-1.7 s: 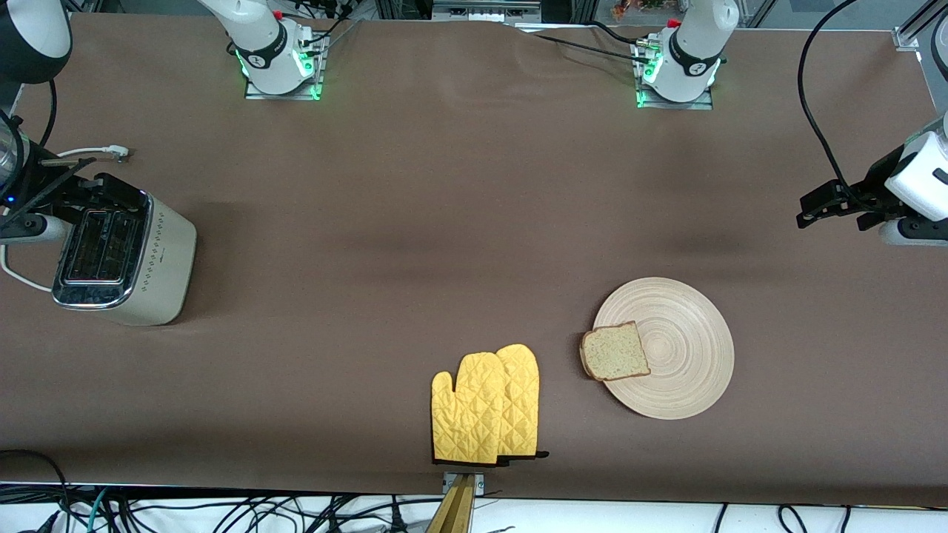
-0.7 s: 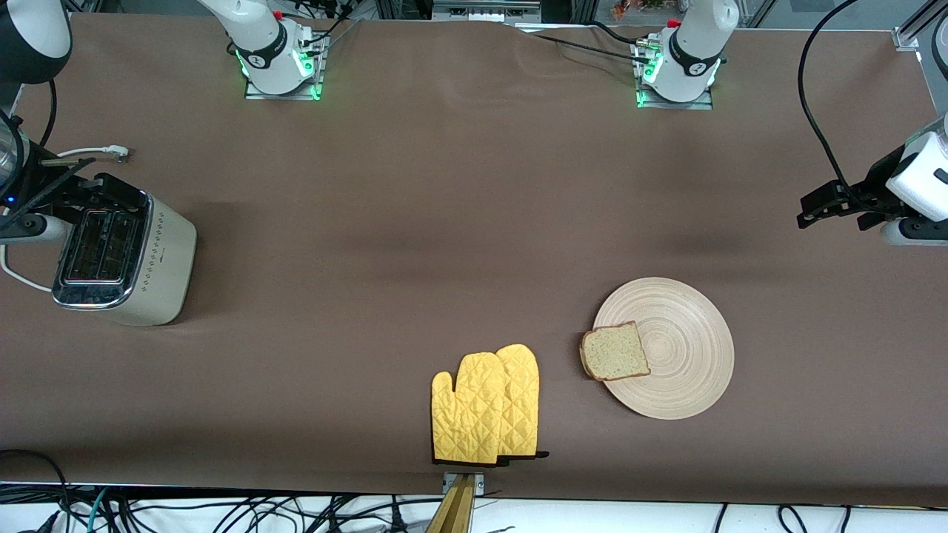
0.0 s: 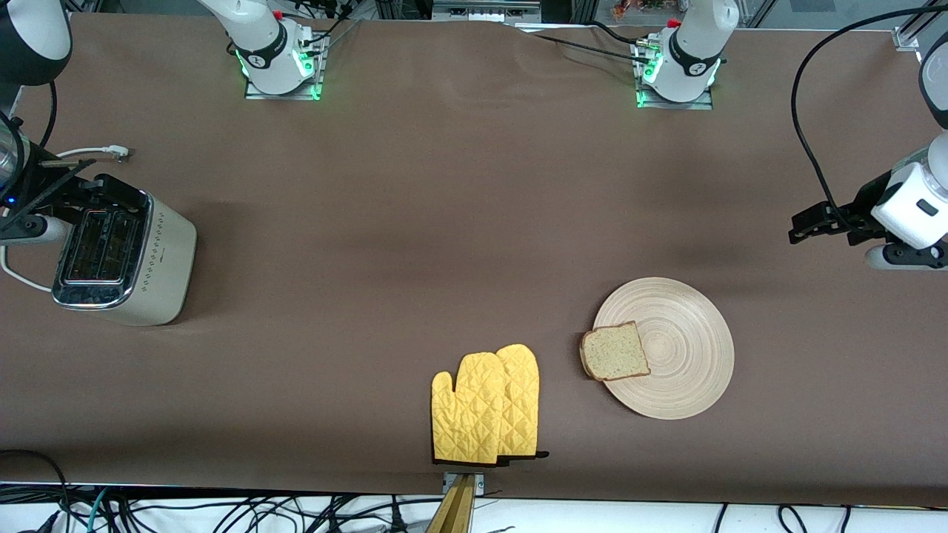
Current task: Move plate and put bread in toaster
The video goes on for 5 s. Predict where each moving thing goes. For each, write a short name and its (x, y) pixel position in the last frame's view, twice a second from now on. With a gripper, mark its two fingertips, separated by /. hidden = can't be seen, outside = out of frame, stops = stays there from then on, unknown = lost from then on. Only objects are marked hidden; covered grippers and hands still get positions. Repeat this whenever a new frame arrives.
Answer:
round wooden plate: (664, 348) (664, 348) (664, 348) (664, 348) (664, 348) (664, 348) (664, 348) (664, 348) (664, 348) (665, 346) (644, 330)
slice of bread: (615, 352) (615, 352) (615, 352) (615, 352) (615, 352) (615, 352) (615, 352) (615, 352) (615, 352) (616, 351) (595, 332)
robot's left gripper: (793, 237)/(846, 238) (791, 242)/(844, 243) (785, 242)/(838, 243) (783, 240)/(834, 241) (781, 232)/(832, 233) (787, 254)/(816, 249) (803, 316)/(802, 309) (773, 325)/(765, 324) (713, 342)/(711, 340) (704, 336)/(705, 337) (705, 320)/(704, 321)

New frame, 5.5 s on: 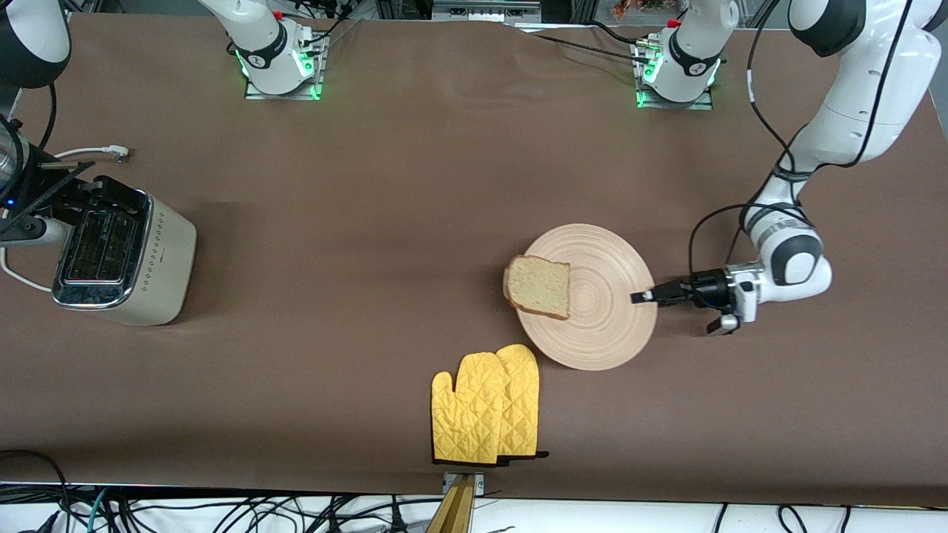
round wooden plate: (585, 296) (518, 288) (489, 274) stops
slice of bread: (538, 286) (473, 279) (446, 265) stops
robot's left gripper: (630, 299)/(630, 300) (545, 286)/(546, 286) (536, 274)/(538, 275) (555, 282)/(563, 289) (616, 285)/(626, 297) (674, 291)/(688, 305) (727, 301)/(756, 316) (779, 293)/(825, 300) (804, 249)/(860, 246) (788, 239)/(842, 235) (787, 210)/(845, 208)
robot's right gripper: (81, 220)/(138, 217) (72, 220)/(129, 218) (100, 230)/(154, 226) (153, 229)/(200, 225) (240, 252)/(270, 255) (327, 263)/(356, 267) (373, 266)/(402, 269) (393, 265)/(421, 270) (407, 269)/(433, 272) (406, 273)/(431, 274) (418, 270)/(433, 271)

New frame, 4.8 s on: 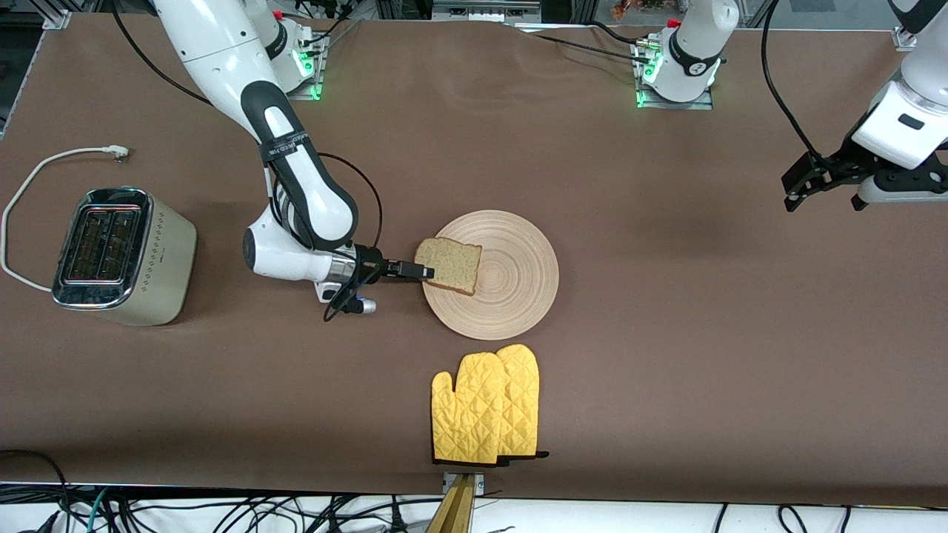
slice of bread: (447, 265) (455, 265) (458, 264) (443, 264) (339, 251) (197, 241) (103, 216) (78, 209) (85, 223) (81, 231) (79, 246)
robot's left gripper: (790, 208)/(851, 206) (785, 210)/(842, 210) (782, 215)/(839, 216) (785, 219)/(842, 220) stops
robot's right gripper: (411, 272)/(432, 273) (423, 270)/(430, 270) (428, 268)/(429, 268) (418, 268)/(419, 268) (314, 258)/(316, 258) (159, 247)/(161, 247) (61, 218)/(64, 218) (36, 212)/(39, 212) (47, 230)/(51, 230) (46, 245)/(49, 245) (36, 256)/(40, 256)

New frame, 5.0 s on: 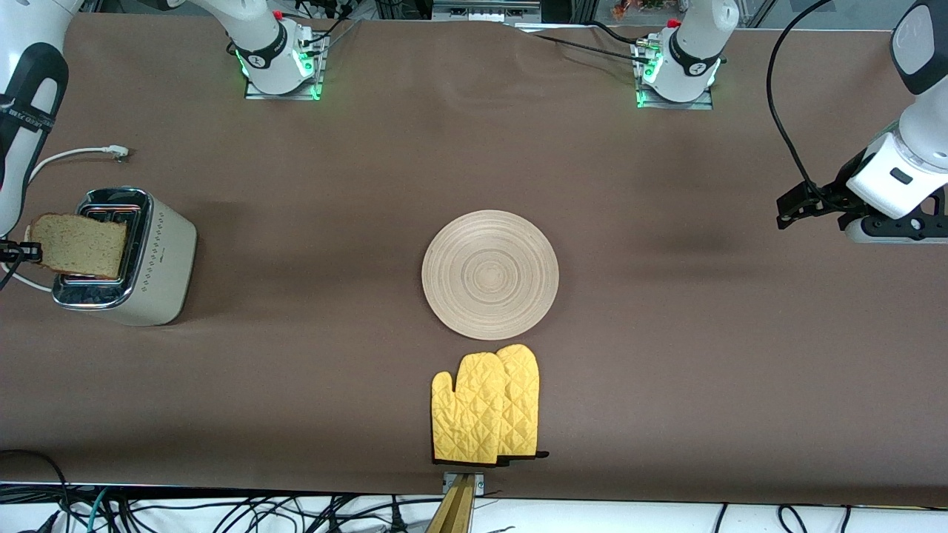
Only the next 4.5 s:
slice of bread: (78, 246) (91, 249) (104, 250) stops
robot's right gripper: (37, 255)/(40, 255) (59, 265)/(63, 265) (85, 267)/(89, 267) (73, 260)/(89, 261) (51, 262)/(100, 265) (85, 268)/(134, 266) (119, 272)/(169, 262) (56, 272)/(119, 254) (62, 239)/(122, 232) (61, 228)/(120, 225)

